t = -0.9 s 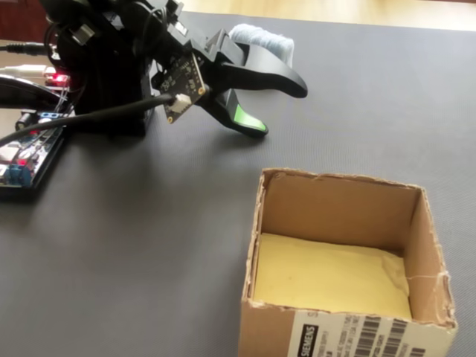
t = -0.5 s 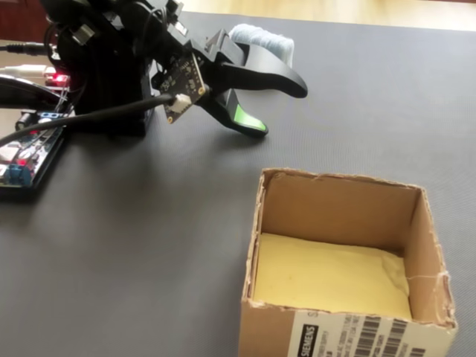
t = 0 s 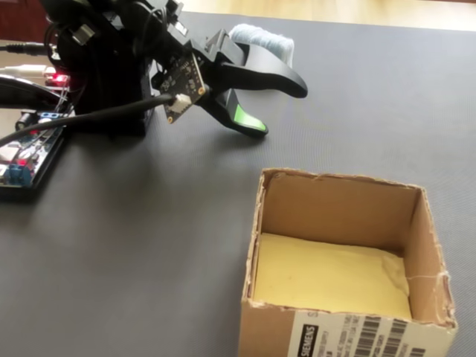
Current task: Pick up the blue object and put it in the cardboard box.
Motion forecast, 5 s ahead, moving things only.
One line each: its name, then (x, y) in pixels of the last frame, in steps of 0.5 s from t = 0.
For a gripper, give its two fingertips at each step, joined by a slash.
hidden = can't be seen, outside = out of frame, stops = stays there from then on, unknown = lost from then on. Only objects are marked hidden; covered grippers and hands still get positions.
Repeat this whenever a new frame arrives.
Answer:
light blue yarn spool: (262, 48) (262, 48) (262, 48) (262, 48) (262, 48) (262, 48) (262, 48) (262, 48) (268, 47) (271, 48) (274, 44)
black robot gripper: (266, 132)/(304, 94) (266, 132)/(304, 94) (266, 132)/(304, 94) (266, 132)/(304, 94) (266, 133)/(304, 94) (258, 115)/(291, 71) (251, 98)/(278, 48) (236, 86)/(263, 36) (248, 61)/(277, 18) (250, 70)/(277, 31) (258, 62)/(280, 28)

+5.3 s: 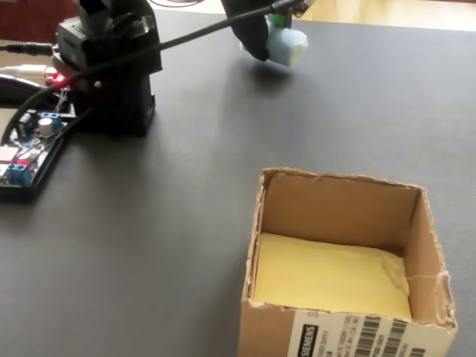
light blue yarn spool: (277, 42) (303, 42) (337, 48) (351, 81) (345, 123) (324, 196) (317, 257) stops
black robot gripper: (263, 58)/(282, 27) (283, 59)/(312, 27) (320, 68)/(356, 30) (323, 100)/(369, 68) (314, 137)/(365, 116) (316, 165)/(361, 144) (322, 159)/(364, 127) (299, 147)/(341, 113) (276, 135)/(319, 99) (262, 128)/(305, 90) (263, 128)/(304, 89)

